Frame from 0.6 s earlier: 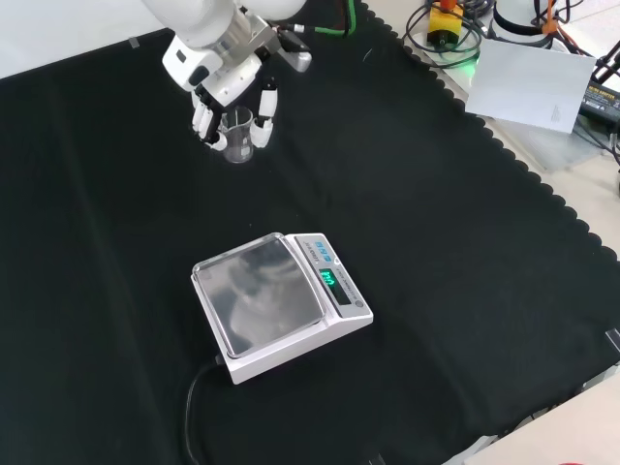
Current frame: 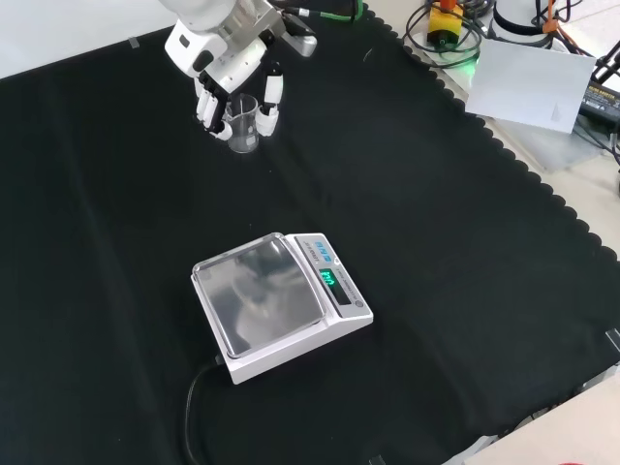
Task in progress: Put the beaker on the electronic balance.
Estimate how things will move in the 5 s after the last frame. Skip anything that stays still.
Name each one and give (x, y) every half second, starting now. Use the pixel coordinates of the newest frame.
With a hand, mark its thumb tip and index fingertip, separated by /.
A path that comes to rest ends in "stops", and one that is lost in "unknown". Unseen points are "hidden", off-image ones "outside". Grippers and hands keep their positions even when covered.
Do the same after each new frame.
clear glass beaker: (242, 124) (242, 140) (242, 156) (241, 172) (247, 197) (249, 215) (249, 232) (252, 249) (251, 254) (248, 256) (247, 257)
white five-fingered robot hand: (263, 132)/(228, 136) (264, 147)/(228, 153) (264, 162)/(228, 170) (264, 177)/(229, 187) (269, 202)/(233, 214) (270, 221)/(236, 234) (271, 238)/(236, 253) (274, 254)/(238, 269) (273, 258)/(236, 274) (271, 260)/(234, 276) (269, 262)/(232, 277)

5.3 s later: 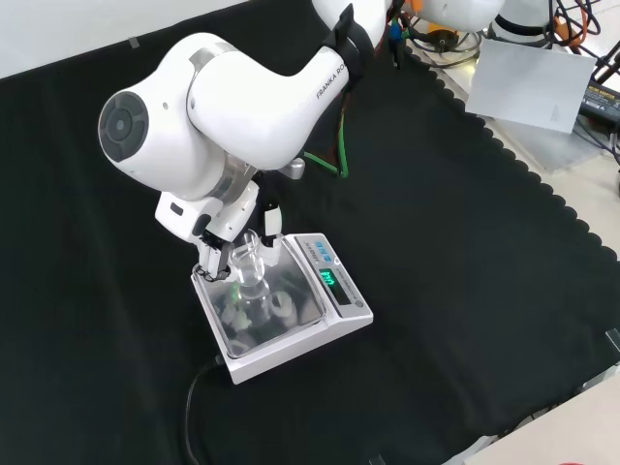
clear glass beaker: (247, 257) (247, 257) (261, 256) (265, 253) (269, 251) stops
white five-fingered robot hand: (269, 262)/(232, 277) (269, 262)/(232, 277) (285, 267)/(250, 281) (290, 270)/(255, 288) (294, 270)/(254, 293) (297, 258)/(232, 290) (293, 240)/(224, 271) (282, 198)/(240, 216) (277, 148)/(257, 156) (278, 123)/(265, 127) (282, 111)/(268, 113)

